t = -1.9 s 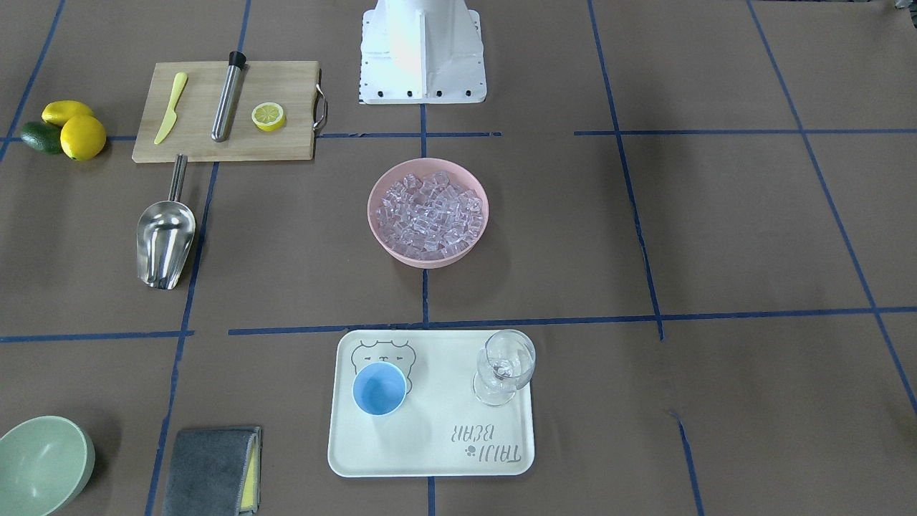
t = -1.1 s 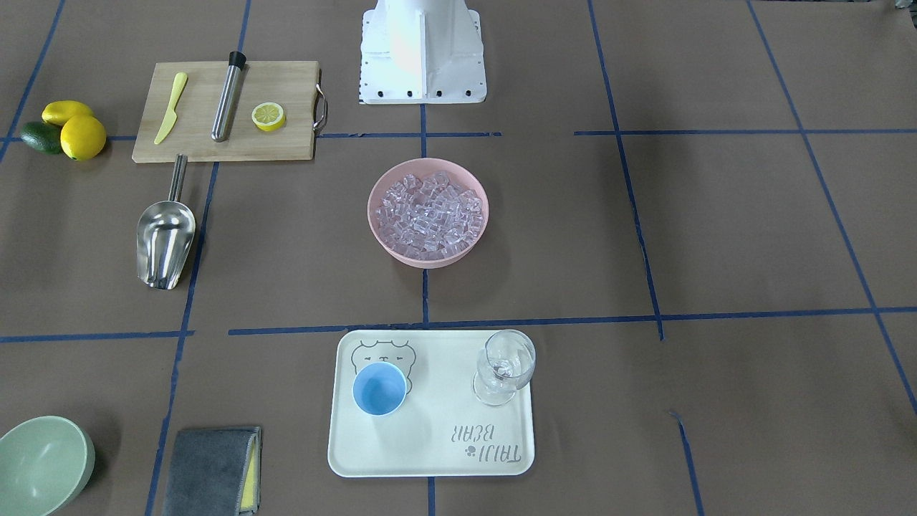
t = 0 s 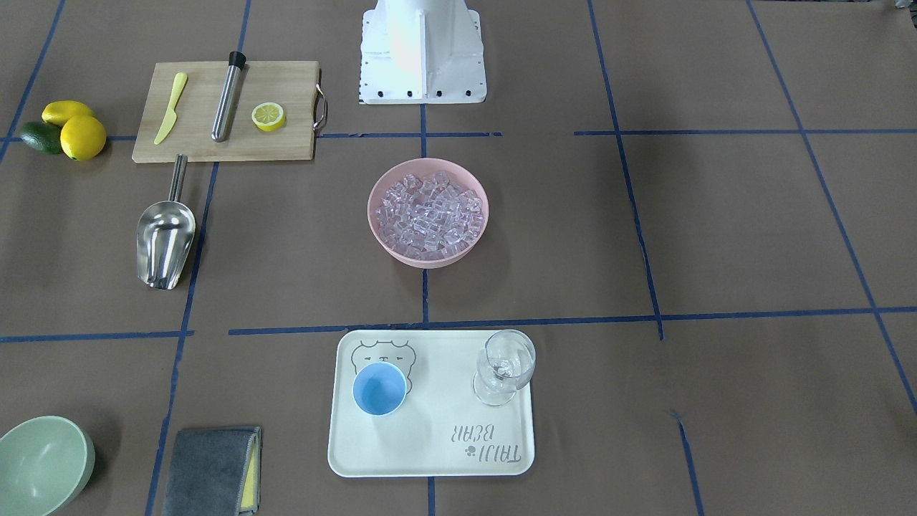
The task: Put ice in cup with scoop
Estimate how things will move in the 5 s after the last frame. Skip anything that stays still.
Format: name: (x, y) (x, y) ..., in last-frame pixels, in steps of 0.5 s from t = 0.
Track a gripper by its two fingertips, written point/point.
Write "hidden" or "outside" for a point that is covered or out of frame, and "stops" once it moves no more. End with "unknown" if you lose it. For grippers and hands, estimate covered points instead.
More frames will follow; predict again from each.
robot's left gripper: outside outside outside outside/(873, 241) (758, 278)/(714, 232) (612, 250)/(593, 202) (525, 242)/(517, 199) (495, 245)/(490, 202) stops
robot's right gripper: outside outside outside outside outside outside outside outside (55, 165)/outside (155, 159)/(103, 158) (199, 175)/(154, 173)

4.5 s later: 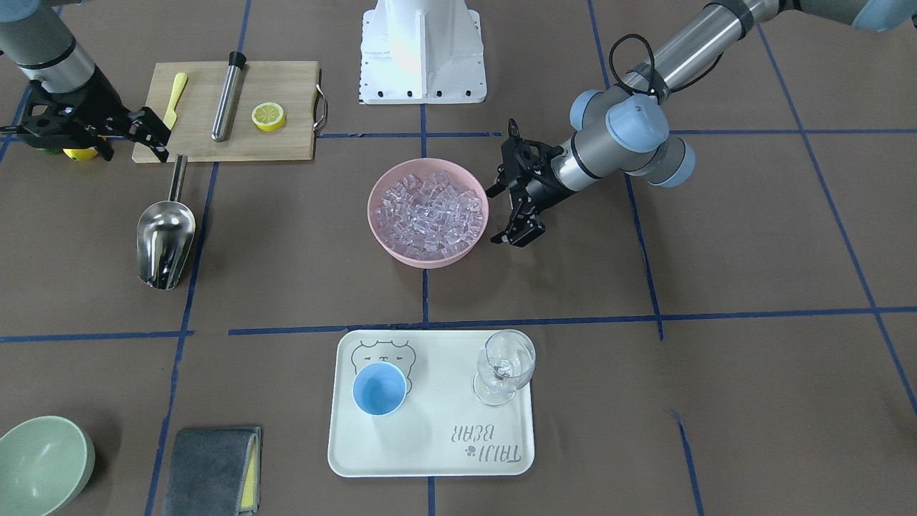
metal scoop: (166, 235) (166, 235) (166, 235) (169, 233) (182, 226) (205, 218) (239, 201) (274, 182) (307, 165) (336, 154) (357, 149)
robot's right gripper: (163, 159)/(112, 158) (200, 176)/(156, 175) (204, 178)/(166, 176) (189, 178)/(178, 178) (197, 171)/(186, 172) (201, 166)/(190, 170) (191, 162)/(182, 170) (214, 143)/(205, 151) (247, 110)/(237, 119) (269, 83)/(260, 92) (306, 82)/(296, 91)

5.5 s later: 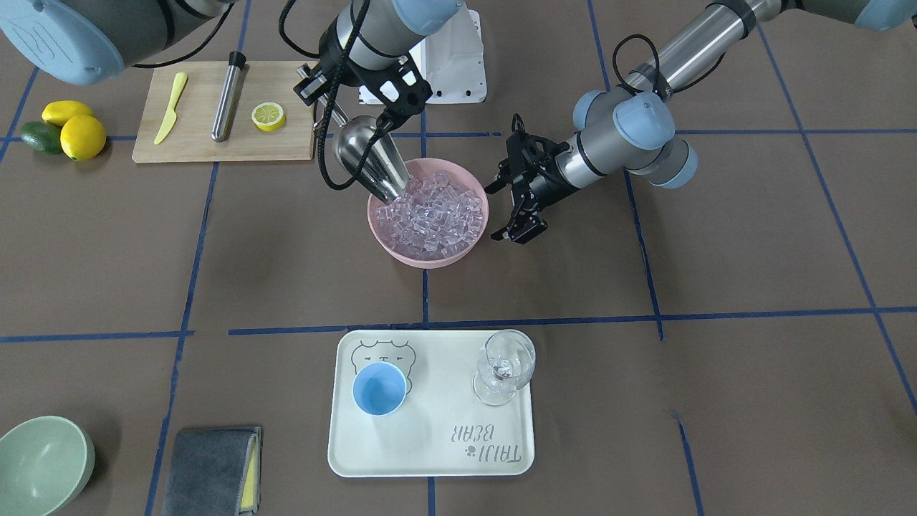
metal scoop: (367, 152) (373, 158) (379, 164) (380, 165) (383, 168) (389, 172) (394, 176) (404, 188) (408, 195) stops
cluster of clear ice cubes: (428, 216) (428, 216) (428, 216) (428, 216) (428, 216) (428, 216) (428, 216) (433, 219) (438, 222) (442, 223) (446, 225)
robot's right gripper: (318, 87)/(308, 95) (327, 94)/(318, 101) (334, 101)/(326, 108) (341, 101)/(333, 109) (336, 99)/(328, 107) (339, 99)/(331, 107) (351, 118)/(344, 125) (362, 138)/(355, 146) (363, 152)/(356, 159) (348, 152)/(341, 160) (354, 158)/(347, 166)

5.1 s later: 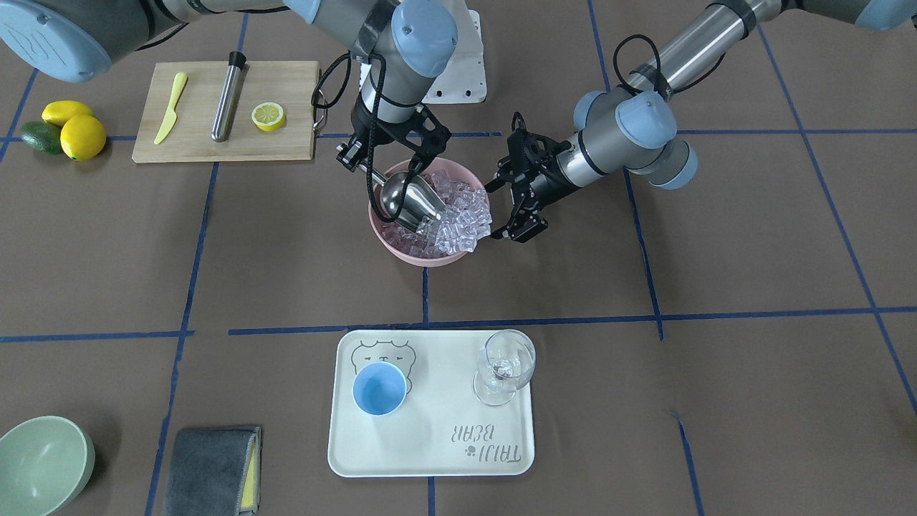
metal scoop: (408, 199) (408, 198) (407, 197) (407, 191) (404, 188) (399, 187) (387, 191) (348, 214) (338, 245) (328, 275) (332, 284)
cluster of clear ice cubes: (447, 225) (444, 223) (442, 221) (440, 220) (436, 218) (431, 217) (417, 223) (374, 253) (358, 288) (342, 322) (347, 330)
robot's right gripper: (356, 159)/(349, 167) (361, 160)/(354, 168) (353, 159)/(347, 166) (356, 157)/(349, 164) (354, 151)/(347, 159) (351, 154)/(344, 162) (343, 151)/(333, 158) (315, 158)/(303, 164) (305, 178)/(292, 183) (313, 214)/(299, 218) (317, 230)/(302, 234)

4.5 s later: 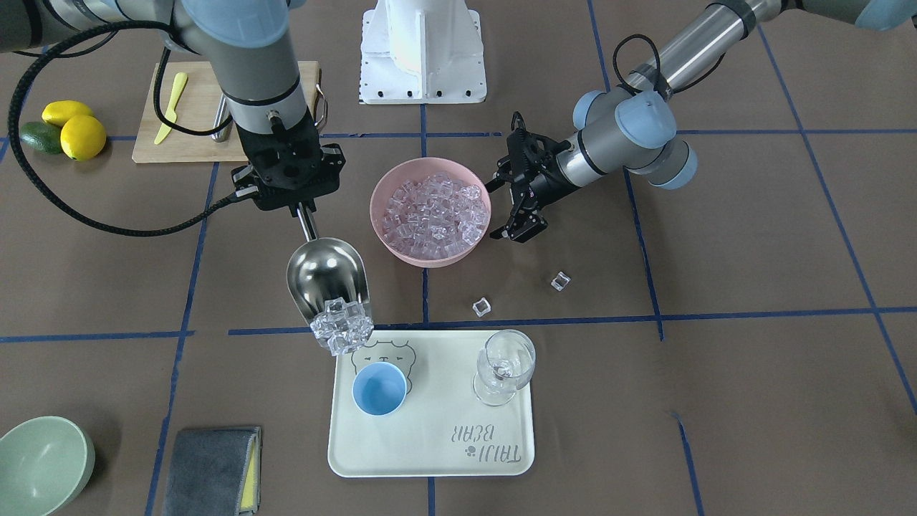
metal scoop: (327, 278) (332, 285) (338, 292) (341, 300) (341, 308) (341, 317) (328, 322) (315, 326) (266, 307) (189, 268) (118, 232)
cluster of clear ice cubes: (341, 325) (347, 331) (354, 336) (361, 349) (369, 368) (377, 387) stops
robot's right gripper: (314, 217)/(299, 220) (316, 231)/(302, 234) (309, 224)/(296, 228) (302, 217)/(289, 223) (297, 225)/(284, 232) (293, 232)/(279, 240) (292, 232)/(279, 240) (289, 229)/(274, 237) (243, 215)/(226, 220) (173, 161)/(157, 163) (137, 148)/(122, 148)

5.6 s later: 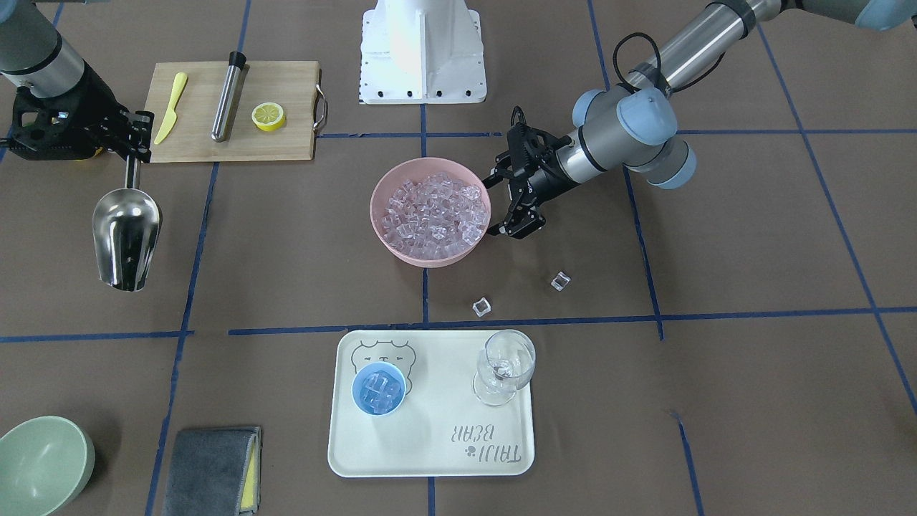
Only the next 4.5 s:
metal scoop: (126, 229) (139, 229) (152, 229) (163, 229) stops
robot's left gripper: (487, 236)/(480, 192) (487, 236)/(480, 192) (487, 236)/(480, 192) (486, 236)/(480, 192) (486, 236)/(480, 192) (487, 236)/(480, 192) (492, 240)/(484, 195) (523, 259)/(511, 214) (618, 293)/(593, 246) (791, 321)/(747, 273)
robot's right gripper: (148, 158)/(135, 158) (174, 168)/(162, 168) (182, 171)/(171, 170) (185, 171)/(173, 170) (190, 171)/(175, 170) (208, 170)/(162, 167) (137, 190)/(78, 191) outside outside outside

